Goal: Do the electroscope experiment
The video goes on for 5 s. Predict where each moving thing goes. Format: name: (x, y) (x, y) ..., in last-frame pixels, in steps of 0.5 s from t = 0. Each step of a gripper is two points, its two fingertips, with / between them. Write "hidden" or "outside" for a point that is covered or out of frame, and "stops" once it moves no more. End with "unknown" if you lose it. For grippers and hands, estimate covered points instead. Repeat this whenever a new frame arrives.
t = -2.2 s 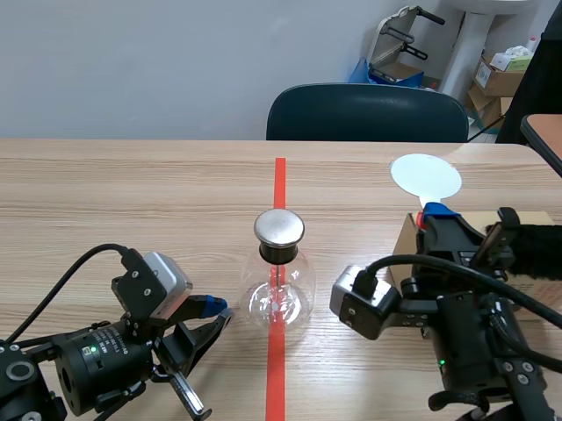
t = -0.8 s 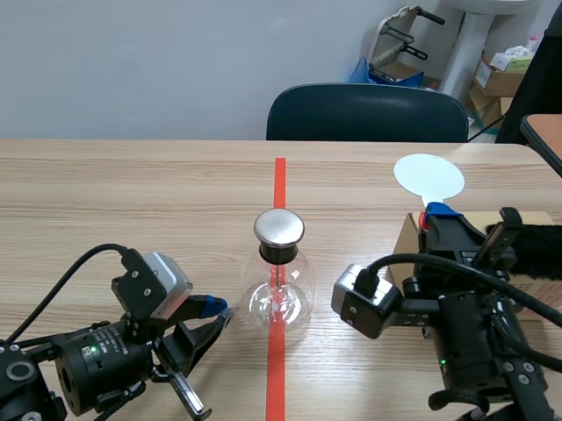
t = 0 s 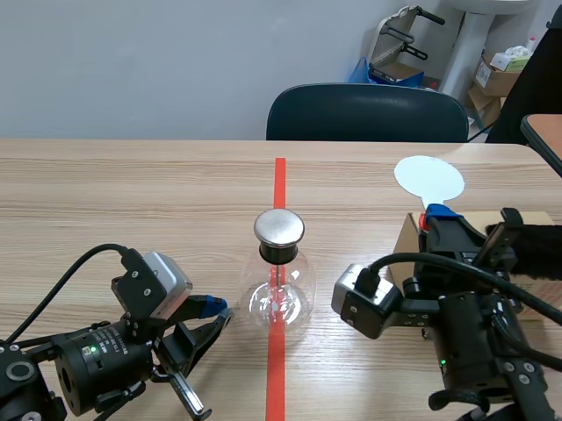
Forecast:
white paddle with red handle: (429, 187) (442, 217) (465, 232) (462, 254) stops
robot's left gripper: (229, 310)/(231, 312) (218, 311)/(226, 323) (207, 290)/(226, 332) (172, 283)/(187, 345) (137, 297)/(137, 379) (129, 286)/(127, 373) (129, 287)/(127, 373) (130, 293)/(128, 379) (134, 293)/(133, 379) stops
robot's right gripper: (432, 220)/(432, 219) (451, 252)/(451, 251) (479, 265)/(480, 264) (473, 285)/(473, 284) (474, 286)/(474, 285) (460, 309)/(489, 259) (457, 313)/(493, 252) stops

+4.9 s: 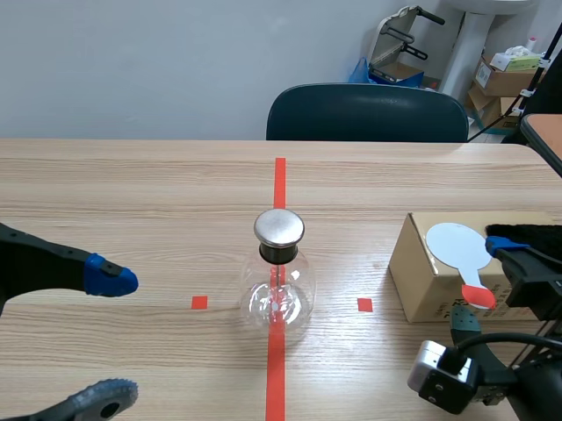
robot's left gripper: (134, 293)/(133, 379) (134, 293)/(133, 379) (134, 291)/(134, 376) (134, 291)/(134, 376) (134, 291)/(134, 376) (134, 279)/(140, 326) (145, 251)/(163, 280) (112, 207)/(142, 220) (37, 170)/(74, 178) (34, 117)/(77, 128) (92, 141)/(129, 153)
robot's right gripper: (457, 314)/(493, 253) (457, 314)/(493, 253) (457, 314)/(493, 253) (457, 314)/(493, 253) (457, 314)/(493, 253) (466, 343)/(503, 281) (514, 314)/outside (412, 212)/(491, 127) (324, 250)/(376, 154) (310, 266)/(361, 169) (314, 274)/(363, 178)

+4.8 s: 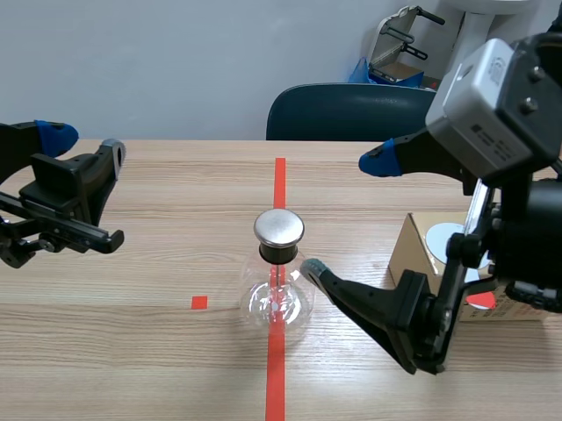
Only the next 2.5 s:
robot's left gripper: (82, 136)/(120, 147) (95, 165)/(131, 177) (89, 211)/(124, 227) (89, 217)/(124, 233) (90, 226)/(125, 242) (90, 226)/(125, 242)

